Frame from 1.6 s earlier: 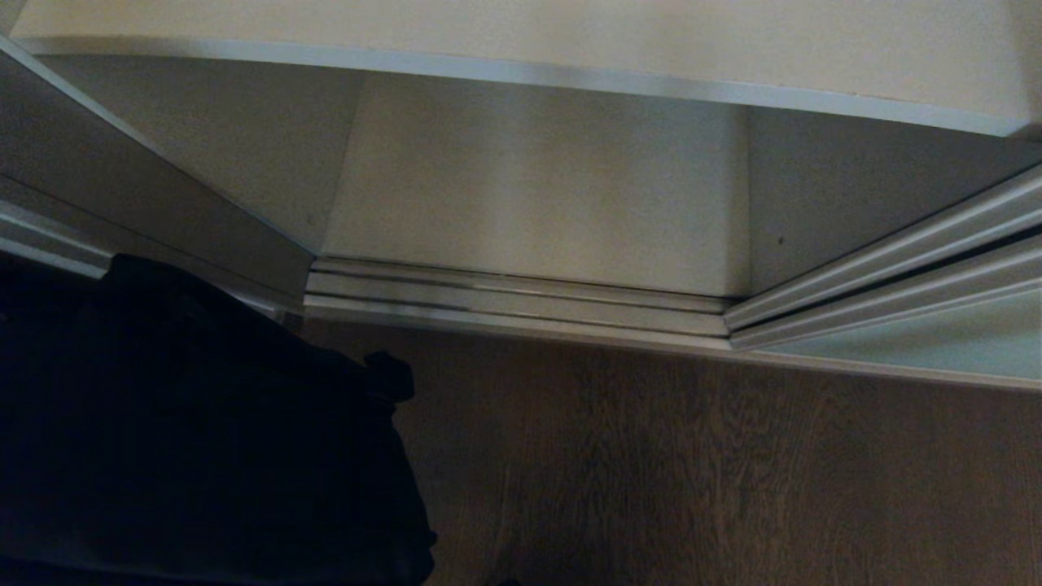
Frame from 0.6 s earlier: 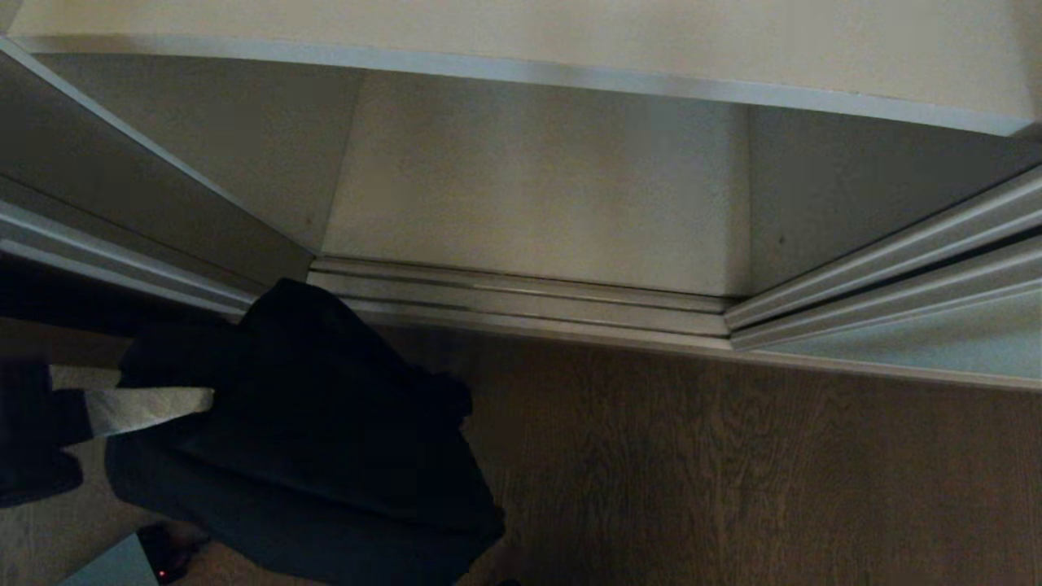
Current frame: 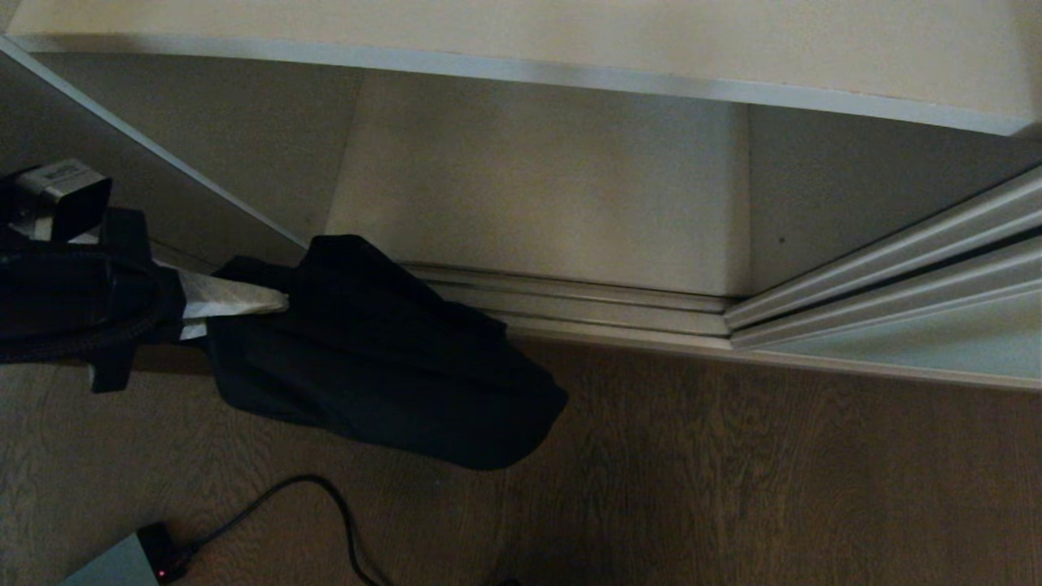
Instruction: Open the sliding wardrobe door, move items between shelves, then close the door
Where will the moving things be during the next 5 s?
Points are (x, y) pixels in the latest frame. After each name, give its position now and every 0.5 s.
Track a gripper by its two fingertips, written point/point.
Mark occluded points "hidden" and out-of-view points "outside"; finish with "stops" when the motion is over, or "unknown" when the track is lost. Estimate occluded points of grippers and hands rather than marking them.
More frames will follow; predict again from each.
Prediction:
black fabric bag: (384, 355) (414, 329) (440, 311) (449, 311) (453, 330) (454, 352) (454, 328) (461, 299) (455, 264) (444, 243) (433, 231)
left gripper: (290, 296)/(283, 311) (351, 251)/(343, 266) (402, 221)/(393, 236) (410, 226)/(400, 241) (397, 262)/(388, 276) (399, 295)/(391, 309) (420, 248)/(410, 263) (426, 198)/(418, 213) (412, 152)/(413, 168) (397, 129)/(403, 144) (387, 117)/(395, 131)

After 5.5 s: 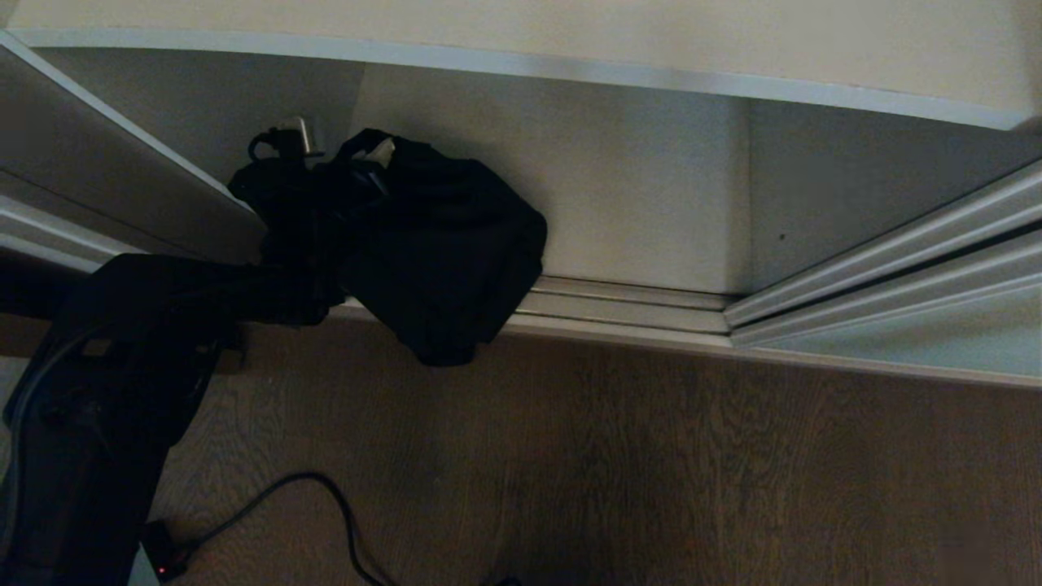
black fabric bag: (430, 246) (411, 253) (394, 257) (385, 243) (384, 220) (383, 218) (385, 215) (386, 209) (386, 207) stops
frosted sliding wardrobe door: (935, 324) (917, 373) (903, 410) (900, 415) (900, 415) (900, 415) (900, 415) (900, 415) (900, 415) (900, 415) (904, 396)
left gripper: (391, 140)/(399, 153) (379, 148)/(389, 161) (368, 154)/(377, 166) (342, 150)/(360, 157) (302, 150)/(353, 144) (300, 174)/(375, 158) (302, 176)/(382, 165) (302, 171)/(383, 162) (313, 165)/(394, 176) (323, 162)/(396, 190) (330, 161)/(397, 195)

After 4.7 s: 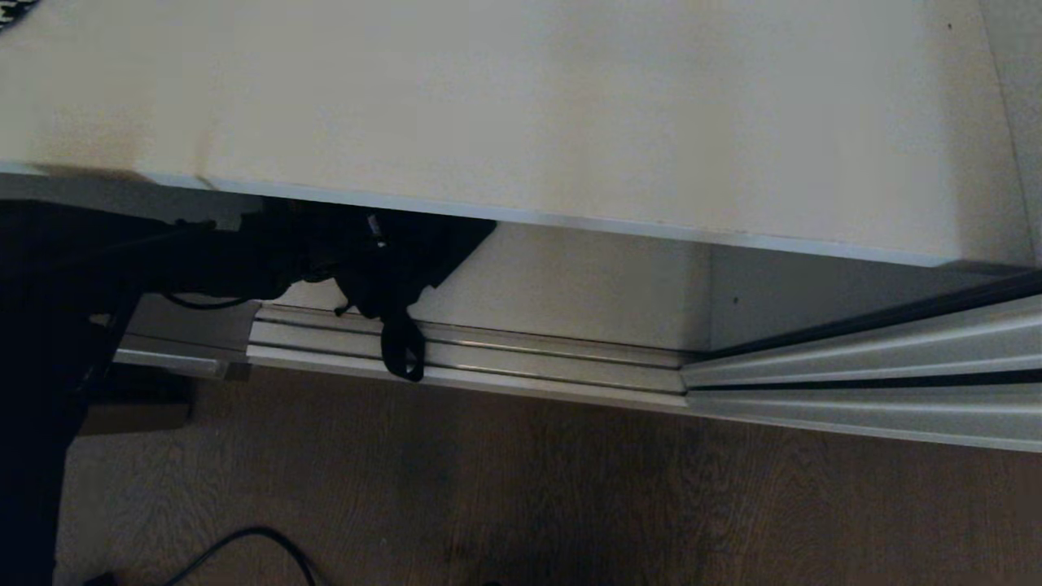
black fabric bag: (386, 207) (387, 196) (388, 175) (389, 164) stops
frosted sliding wardrobe door: (900, 415) (905, 387) (914, 335) (918, 309) stops
left gripper: (326, 161)/(394, 194) (332, 161)/(399, 196) (336, 166)/(401, 200) (321, 210)/(369, 248) (219, 258)/(250, 306) outside outside outside outside outside outside

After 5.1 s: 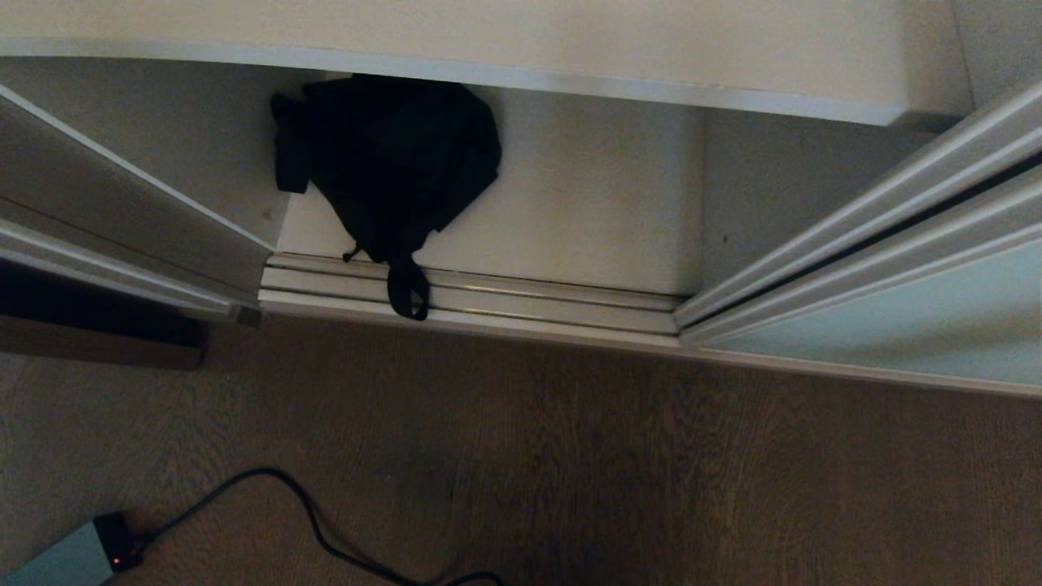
black fabric bag: (389, 164) (404, 198) (417, 232) (425, 258) (430, 279) (435, 298) stops
frosted sliding wardrobe door: (918, 309) (915, 294) (912, 279) (908, 272) (901, 268) stops

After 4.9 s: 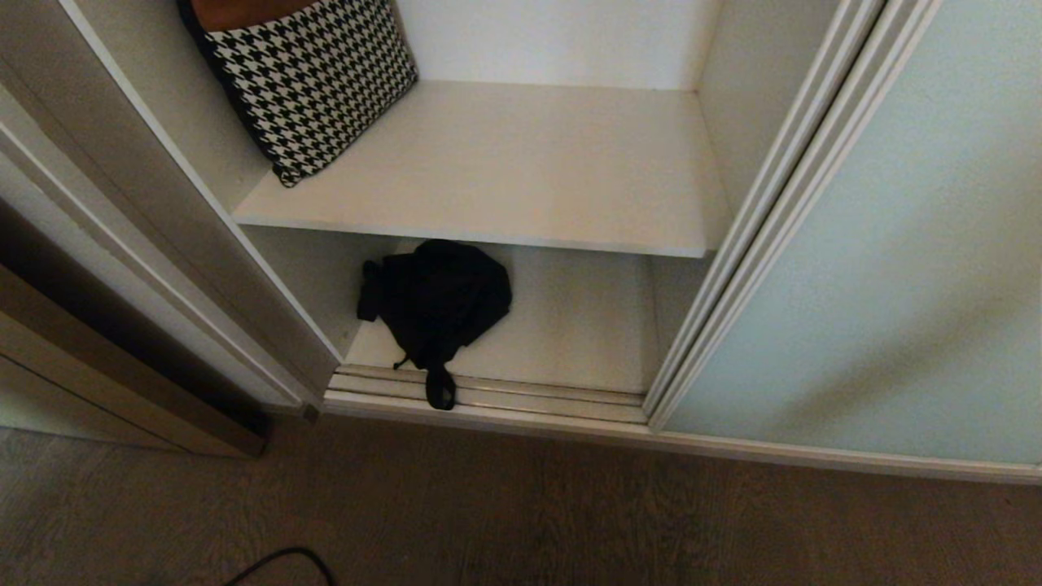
frosted sliding wardrobe door: (894, 265) (894, 265) (894, 265) (894, 265) (894, 265) (892, 265) (885, 262) (871, 257) (845, 245) (816, 233) (794, 227)
right gripper: outside outside outside outside (958, 90)/(946, 104) (898, 103)/(889, 114) (861, 109)/(854, 118) (811, 116)/(804, 126) (725, 122)/(720, 132) (676, 111)/(670, 123) (772, 90)/(762, 108)

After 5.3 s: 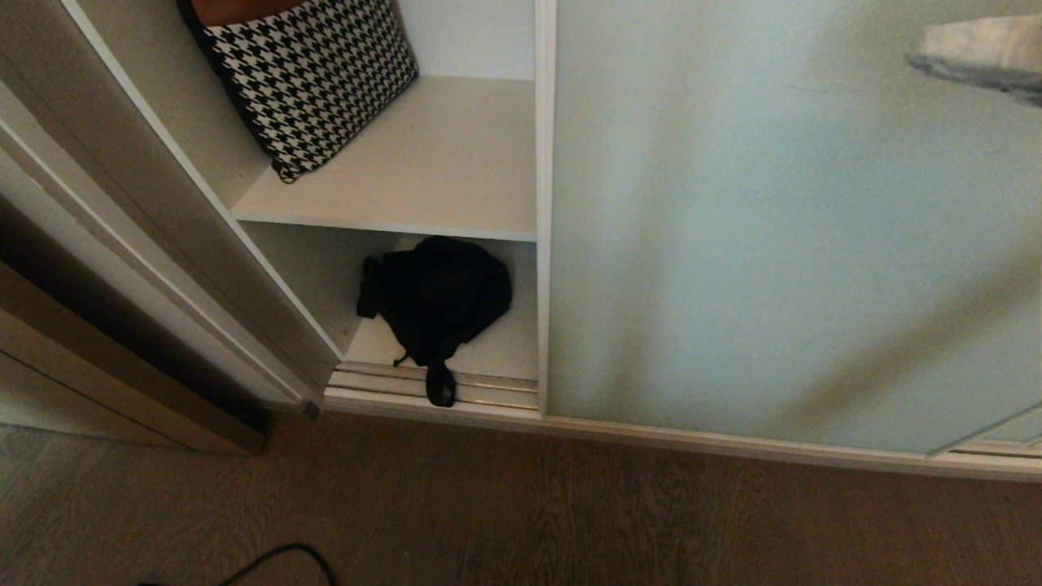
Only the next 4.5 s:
right gripper: (923, 39)/(909, 60) outside outside outside outside outside (622, 60)/(620, 72) (605, 74)/(604, 85) (582, 93)/(582, 103) (560, 108)/(560, 118)

